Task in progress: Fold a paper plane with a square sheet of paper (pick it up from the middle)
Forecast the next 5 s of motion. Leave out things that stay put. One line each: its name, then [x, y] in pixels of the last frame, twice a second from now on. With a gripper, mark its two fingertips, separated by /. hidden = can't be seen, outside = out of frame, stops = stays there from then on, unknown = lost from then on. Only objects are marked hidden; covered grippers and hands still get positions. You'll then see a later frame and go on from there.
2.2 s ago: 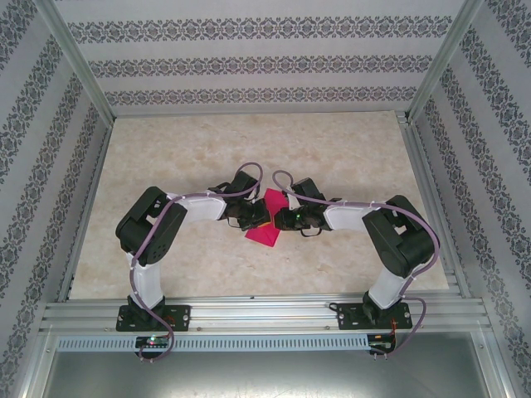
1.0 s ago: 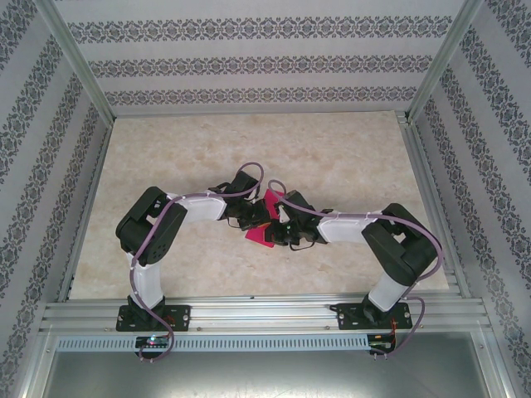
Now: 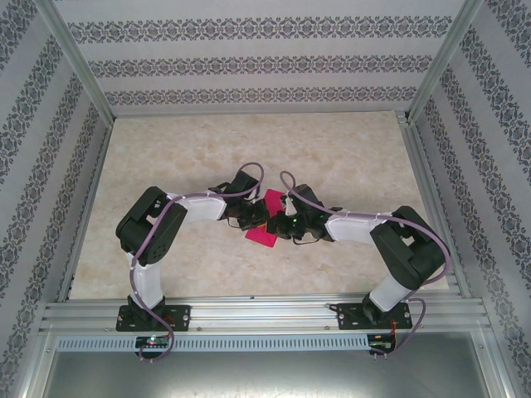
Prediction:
robot's right gripper: [267, 230]/[268, 231] [268, 236]/[269, 236] [268, 238]/[269, 238] [264, 235]/[265, 236] [267, 242]/[268, 242] [268, 243]/[270, 243] [274, 247]/[275, 248] [268, 235]/[269, 236] [270, 242]/[270, 242] stops

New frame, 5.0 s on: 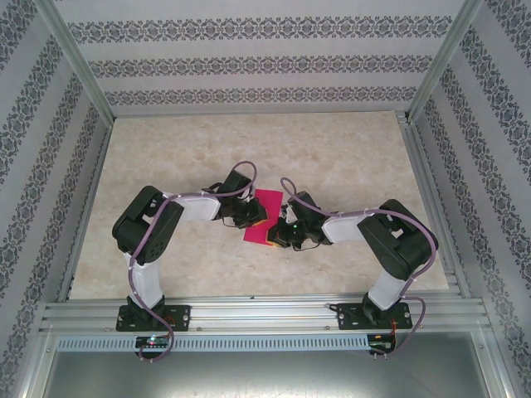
robot's left gripper: [263, 220]/[266, 219] [255, 213]/[258, 211] [246, 205]/[248, 203] [262, 210]/[265, 208] [260, 218]/[262, 217] stops
robot's right gripper: [268, 241]/[268, 241] [268, 241]/[268, 241] [268, 241]/[268, 241] [270, 241]/[270, 241] [269, 234]/[269, 234] [261, 230]/[261, 230] [262, 232]/[262, 232] [267, 238]/[267, 238] [275, 244]/[276, 244] [275, 230]/[275, 230] [267, 236]/[267, 237]

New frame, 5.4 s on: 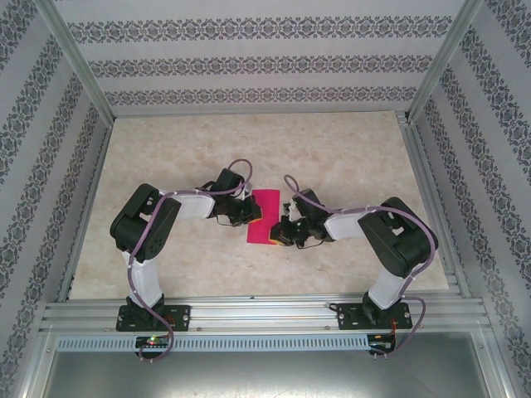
robot's left gripper: [260, 218]/[261, 217] [260, 217]/[261, 217] [260, 217]/[261, 217] [262, 213]/[262, 213] [269, 229]/[270, 229] [269, 229]/[269, 229] [267, 228]/[268, 227] [261, 222]/[261, 222] [252, 215]/[253, 215] [241, 209]/[243, 208] [253, 216]/[254, 215]

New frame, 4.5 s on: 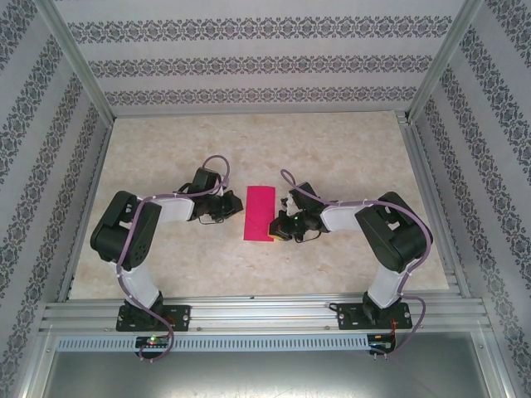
red paper sheet: [260, 214] [260, 214] [260, 214] [261, 214] [261, 214] [261, 214] [260, 214] [263, 210] [271, 202] [273, 209] [272, 220]
robot's left gripper: [241, 209]/[243, 208] [253, 216]/[254, 215] [253, 217]/[254, 216] [253, 217]/[253, 217] [253, 217]/[253, 217] [253, 217]/[254, 216] [253, 217]/[254, 216] [252, 216]/[254, 215] [237, 198]/[241, 196] [195, 206]/[204, 202] [168, 225]/[180, 220]
robot's right gripper: [270, 236]/[270, 236] [270, 235]/[270, 235] [261, 227]/[261, 227] [262, 232]/[262, 233] [274, 239]/[277, 241] [270, 214]/[277, 219] [268, 217]/[274, 221] [264, 215]/[268, 218] [271, 211]/[271, 211] [314, 190]/[314, 190] [267, 217]/[273, 214]

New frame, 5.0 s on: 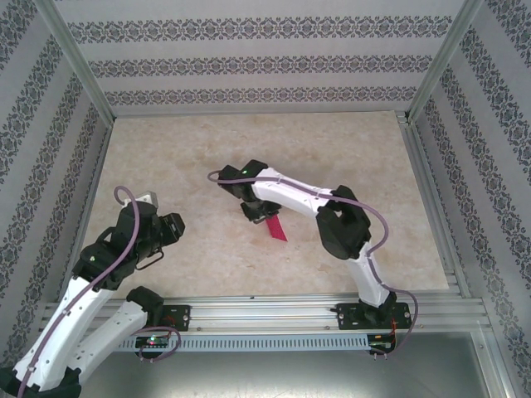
red paper sheet: [272, 220] [261, 222] [259, 223] stops
robot's left gripper: [167, 225]/[180, 221] [173, 235]/[187, 231] [176, 238]/[190, 233] [198, 232]/[210, 227] [230, 218]/[237, 215] [249, 210]/[254, 207] [249, 214]/[253, 212] stops
robot's right gripper: [266, 217]/[272, 214] [250, 209]/[259, 210] [253, 220]/[258, 221] [249, 217]/[255, 222] [270, 219]/[279, 222] [268, 228]/[276, 231] [267, 233]/[275, 236] [263, 231]/[270, 234] [267, 232]/[274, 236] [263, 233]/[269, 237] [263, 223]/[266, 226]

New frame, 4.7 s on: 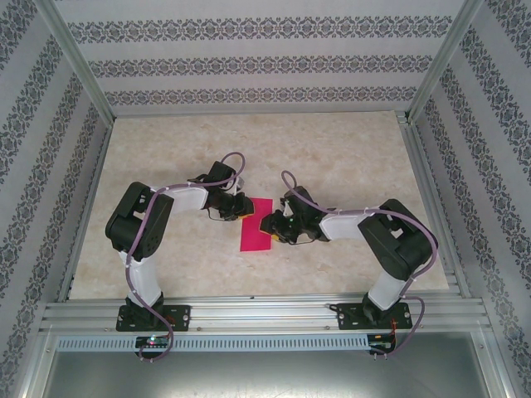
robot's left gripper: [249, 215]/[253, 214] [245, 216]/[252, 214] [254, 241]/[267, 249] [262, 245]/[273, 256] [263, 242]/[264, 243] [255, 241]/[256, 242] [248, 239]/[249, 240] [248, 239]/[249, 239] [249, 232]/[250, 232] stops
robot's right gripper: [261, 229]/[267, 234] [263, 222]/[265, 223] [263, 222]/[264, 223] [263, 222]/[264, 223] [263, 223]/[264, 224] [270, 216]/[277, 222] [261, 205]/[263, 206] [260, 211]/[262, 212] stops

